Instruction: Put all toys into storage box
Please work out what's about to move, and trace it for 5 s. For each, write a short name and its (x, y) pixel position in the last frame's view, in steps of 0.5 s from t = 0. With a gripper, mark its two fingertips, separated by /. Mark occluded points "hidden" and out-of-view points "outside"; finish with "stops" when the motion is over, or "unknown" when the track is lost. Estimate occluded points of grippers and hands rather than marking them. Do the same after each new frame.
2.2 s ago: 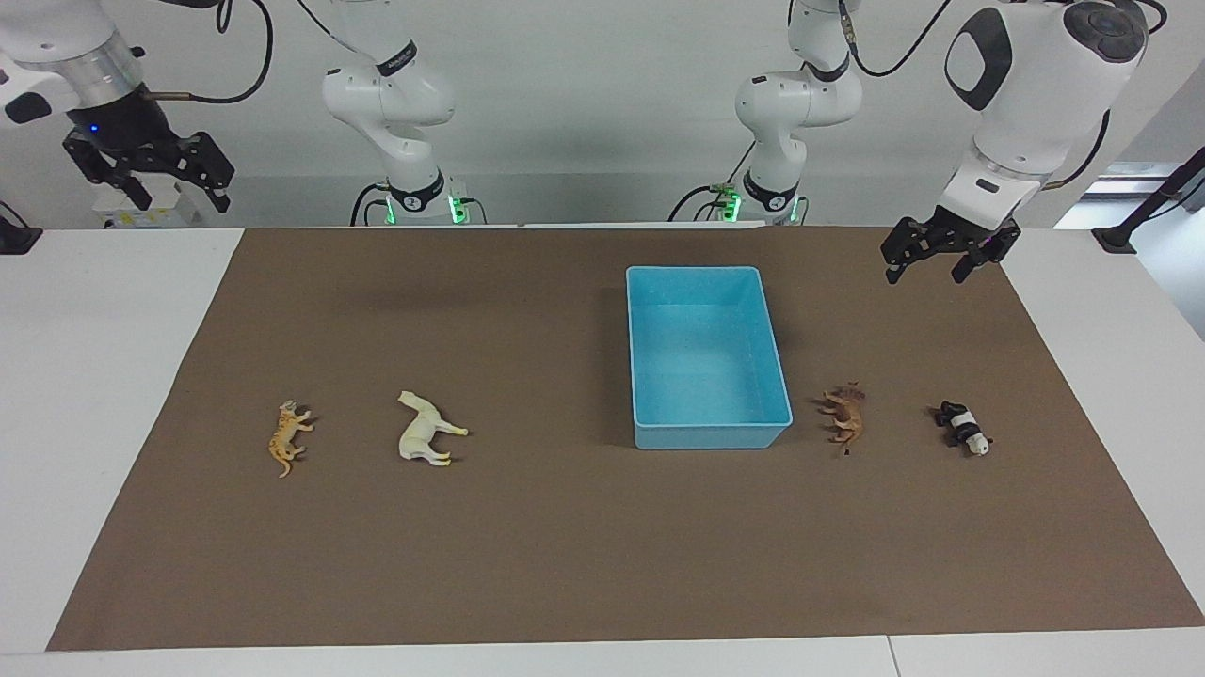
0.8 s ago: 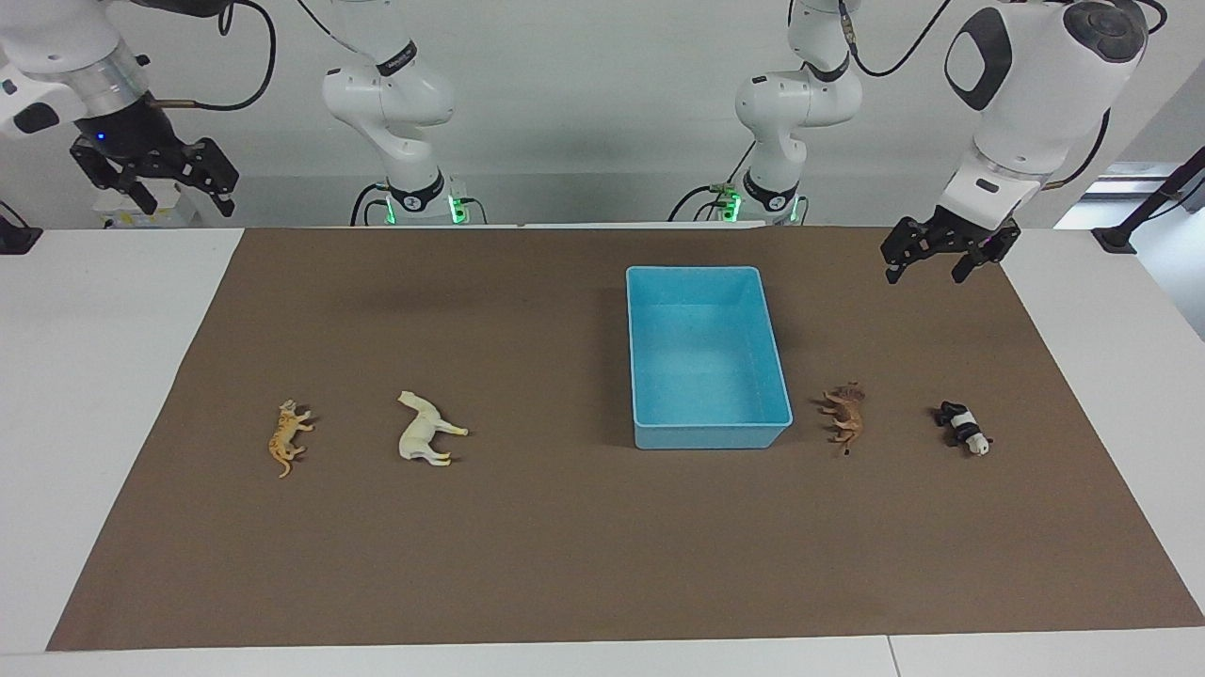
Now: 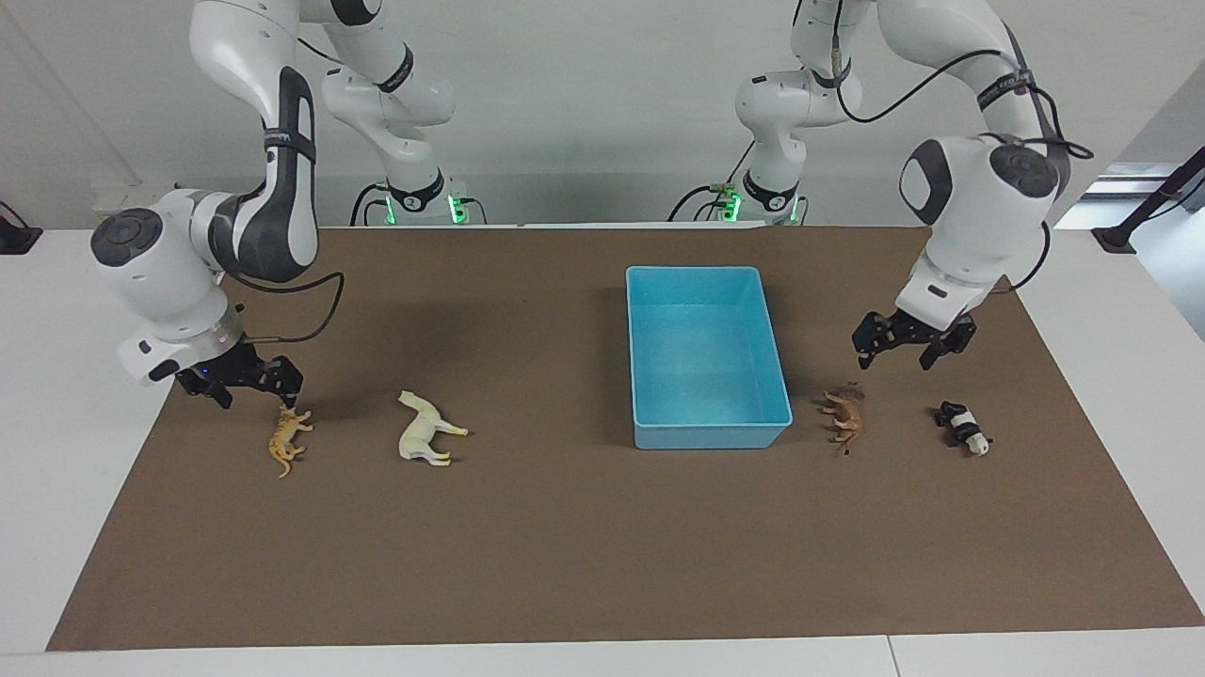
orange toy tiger: (288, 436) (288, 436) (288, 436) (290, 439) (281, 431) (358, 365) (547, 305) (662, 345) (708, 374) stops
brown toy lion: (845, 414) (845, 414) (845, 414) (845, 415) (847, 416) (849, 418) (851, 421) (868, 415) (861, 386) (764, 365) (682, 358)
robot's left gripper: (869, 365)/(926, 365) (834, 402)/(885, 404) (823, 397)/(874, 399) (812, 394)/(862, 397) (815, 396)/(865, 398) (818, 412)/(869, 414) (825, 417)/(859, 418) (832, 412)/(866, 412) (848, 378)/(886, 375) (718, 336)/(753, 325) (707, 334)/(757, 316)
robot's right gripper: (229, 404)/(289, 404) (251, 438)/(307, 437) (258, 442)/(313, 442) (279, 444)/(303, 444) (274, 437)/(296, 436) (314, 361)/(340, 362) (597, 293)/(621, 298) (691, 339)/(717, 347) (640, 328)/(687, 351) (454, 393)/(506, 418) (391, 425)/(440, 444)

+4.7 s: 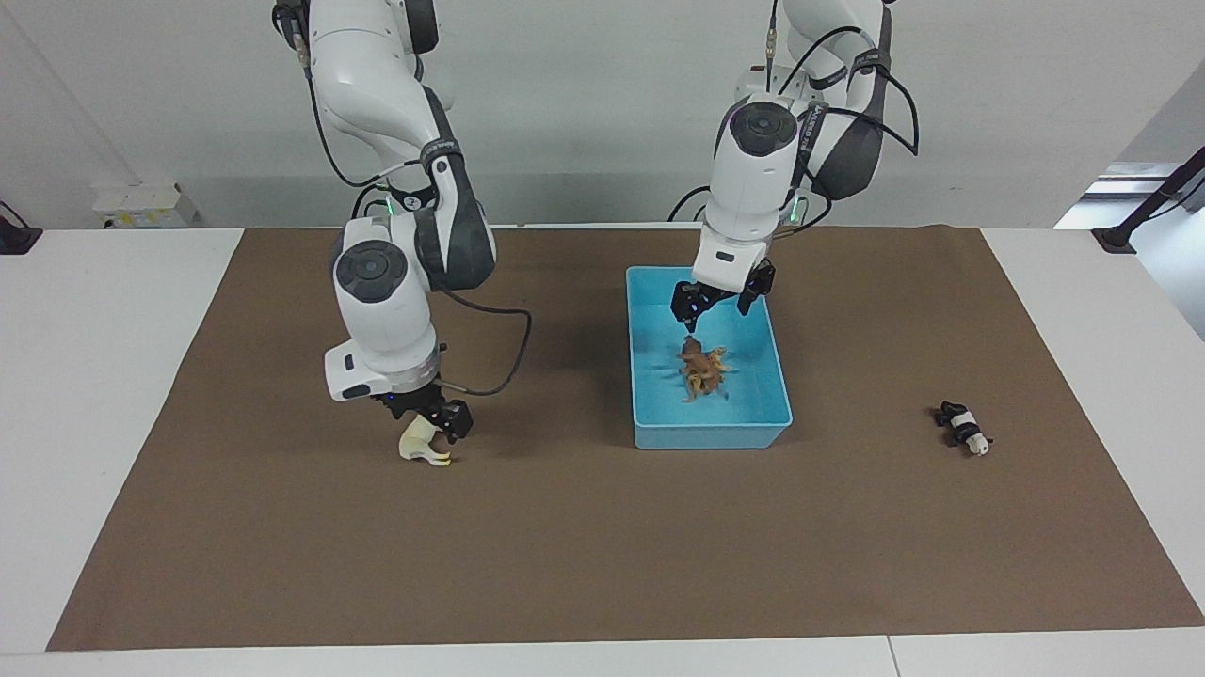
cream toy llama: (425, 429) (425, 431) (425, 434) (432, 423) (583, 356) (677, 360) (693, 391) stops
brown toy lion: (699, 365) (669, 352) (655, 346) (655, 346) (655, 346) (655, 346) (655, 340) (655, 329) stops
black and white toy panda: (964, 427) (964, 427) (964, 427) (964, 427) (964, 427) (965, 428) (966, 429) (968, 427) (955, 422) (874, 379) (752, 327)
robot's left gripper: (693, 331)/(740, 315) (771, 350)/(823, 337) (929, 386)/(981, 374) (977, 425)/(1028, 415) (972, 437)/(1025, 432) (960, 443)/(1012, 438) (949, 444)/(1001, 440) (955, 447)/(987, 445) (947, 447)/(974, 443) (855, 404)/(862, 402) (723, 349)/(730, 346)
robot's right gripper: (401, 417)/(452, 440) (390, 426)/(439, 443) (395, 430)/(442, 443) (412, 429)/(434, 434) (555, 341)/(579, 349) (688, 356)/(710, 365) (653, 330)/(695, 358) (463, 359)/(507, 390) (262, 403)/(323, 412) (191, 338)/(263, 338) (188, 239)/(259, 236)

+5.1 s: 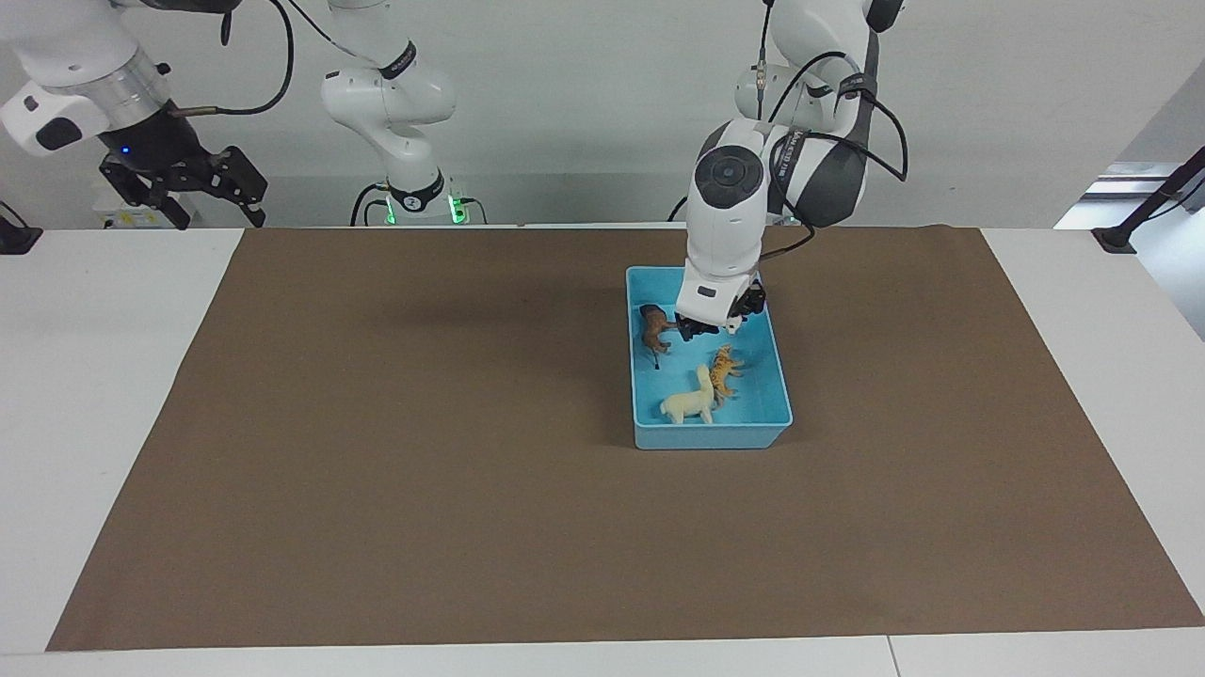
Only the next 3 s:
black and white toy panda: (721, 314) (716, 310) (717, 344) stops
robot's left gripper: (716, 338)/(722, 335) (702, 338)/(737, 323) (737, 359)/(787, 339) (862, 357)/(920, 344) (917, 261)/(979, 247) (915, 233)/(975, 221) (905, 237)/(966, 230)
robot's right gripper: (186, 225)/(257, 224) (178, 215)/(254, 216) (172, 201)/(248, 202) (182, 207)/(254, 206) (191, 201)/(262, 200) stops

